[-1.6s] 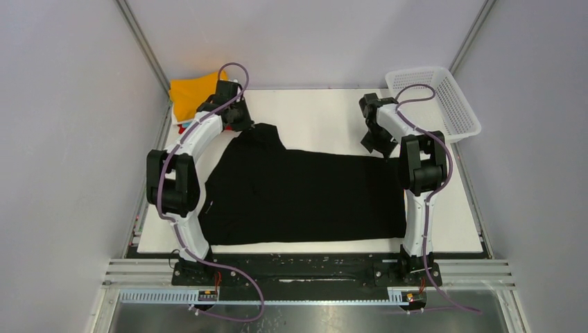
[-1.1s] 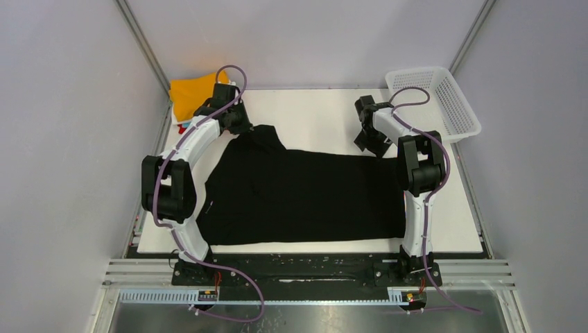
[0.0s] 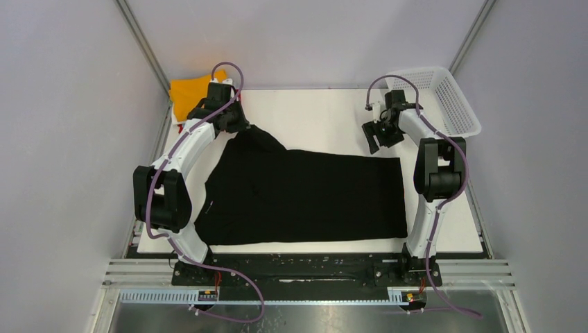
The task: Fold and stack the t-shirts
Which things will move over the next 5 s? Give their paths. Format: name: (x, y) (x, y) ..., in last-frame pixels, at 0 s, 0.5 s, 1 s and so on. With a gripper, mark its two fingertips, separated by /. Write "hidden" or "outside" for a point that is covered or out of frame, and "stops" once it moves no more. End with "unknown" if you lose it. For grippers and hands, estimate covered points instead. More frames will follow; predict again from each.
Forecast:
black t-shirt: (298, 193) (298, 193) (298, 193) (298, 195) (302, 200) (302, 206) (301, 208) (300, 209) (300, 209) (299, 205) (297, 201)
robot's left gripper: (248, 125)/(248, 125) (247, 126)/(248, 126) (247, 127)/(247, 127) (246, 132)/(246, 132) (245, 165)/(245, 164) (234, 186)/(234, 186) (230, 211)/(230, 211) (218, 227)/(239, 212) (243, 202)/(265, 191) (248, 193)/(267, 180) (243, 188)/(262, 173)
robot's right gripper: (371, 153)/(387, 147) (378, 166)/(389, 161) (382, 166)/(384, 165) (380, 166)/(380, 166) (382, 165)/(382, 165) (385, 174)/(385, 174) (394, 187)/(409, 182) (399, 171)/(428, 177) (368, 174)/(395, 174) (393, 188)/(418, 185) (399, 182)/(426, 191)

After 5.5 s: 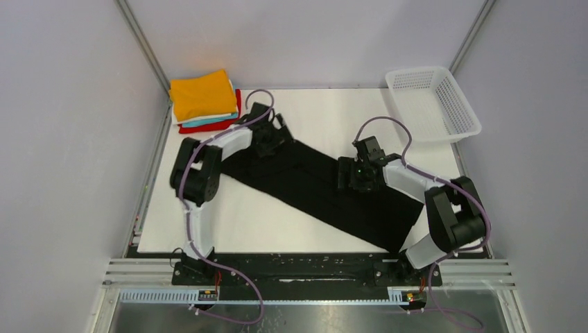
black t-shirt: (323, 188) (312, 193) (311, 193) (311, 193) (311, 192) (305, 183) (301, 173) (298, 166) (297, 167) (296, 170) (295, 175)
robot's left gripper: (275, 152)/(294, 140) (321, 112)/(333, 98) (305, 101)/(314, 86) (282, 63)/(298, 50) (229, 167)/(248, 153) (235, 178)/(254, 164) (260, 217)/(280, 209) (282, 238)/(290, 236) (283, 241)/(283, 241) (280, 243)/(280, 243) (278, 255)/(278, 255)
robot's right gripper: (336, 189)/(359, 191) (296, 222)/(317, 219) (300, 211)/(321, 207) (291, 172)/(316, 165) (289, 171)/(312, 166) (277, 147)/(299, 147) (305, 141)/(331, 141) (336, 212)/(359, 216) (337, 226)/(351, 229) (336, 241)/(341, 242) (338, 255)/(338, 255)

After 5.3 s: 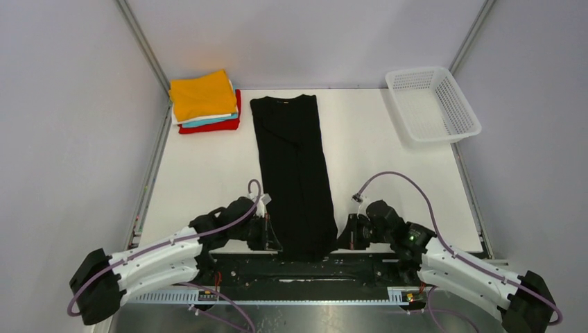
black t-shirt: (295, 178) (292, 156) (291, 151) (289, 147) (289, 147) (289, 147) (289, 147) (289, 147) (290, 153) (292, 169) (297, 182)
robot's left gripper: (283, 249)/(283, 249) (281, 188)/(281, 188) (269, 161)/(269, 161) (270, 157)/(271, 157) (249, 154)/(268, 142) (253, 200)/(273, 189) (266, 196)/(275, 191) (264, 199)/(274, 193) (270, 196)/(270, 196) (265, 224)/(265, 224) (263, 204)/(263, 204)
robot's right gripper: (333, 247)/(333, 247) (315, 183)/(315, 183) (315, 153)/(315, 153) (313, 145)/(314, 145) (312, 152)/(333, 157) (320, 189)/(334, 194) (325, 193)/(330, 195) (322, 192)/(326, 194) (323, 193)/(323, 193) (327, 223)/(327, 223) (337, 208)/(337, 208)

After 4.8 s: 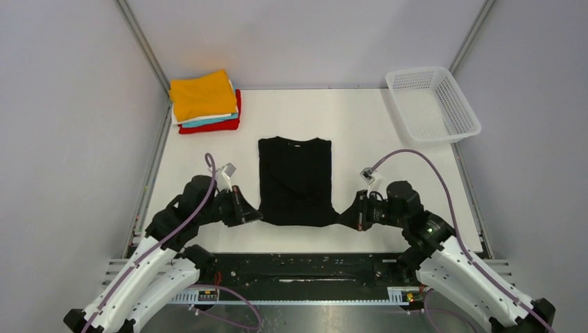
black t-shirt: (296, 182) (298, 181) (296, 176) (296, 171) (296, 171) (296, 171) (292, 166) (279, 147) (251, 109) (229, 89) (223, 80)
robot's left gripper: (262, 215)/(262, 215) (261, 179)/(261, 179) (259, 149)/(259, 149) (267, 141)/(267, 141) (254, 146)/(273, 134) (261, 174)/(281, 166) (281, 170)/(281, 170) (262, 131)/(262, 131) (238, 92)/(238, 92) (222, 74)/(223, 74) (211, 64)/(211, 64)
robot's right gripper: (335, 220)/(335, 220) (336, 185)/(336, 185) (332, 154)/(332, 154) (330, 145)/(330, 145) (320, 138)/(338, 146) (341, 161)/(359, 168) (352, 160)/(370, 167) (360, 159)/(381, 165) (365, 159)/(388, 166) (370, 157)/(393, 165) (370, 162)/(394, 170)

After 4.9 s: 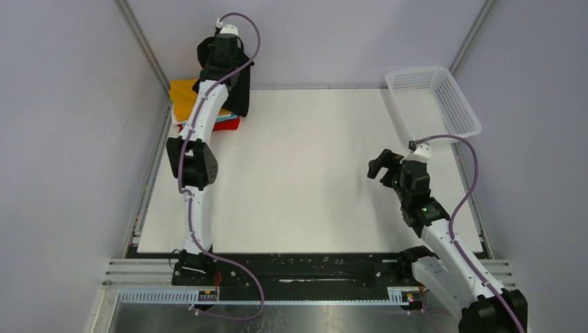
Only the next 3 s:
black t-shirt: (225, 80) (212, 79) (207, 83) (201, 86) stops
robot's left gripper: (214, 64)/(214, 65) (192, 64)/(193, 64) (188, 76)/(189, 76) (176, 84)/(177, 84) (162, 88)/(185, 82) (181, 78)/(204, 69) (220, 115)/(244, 106)

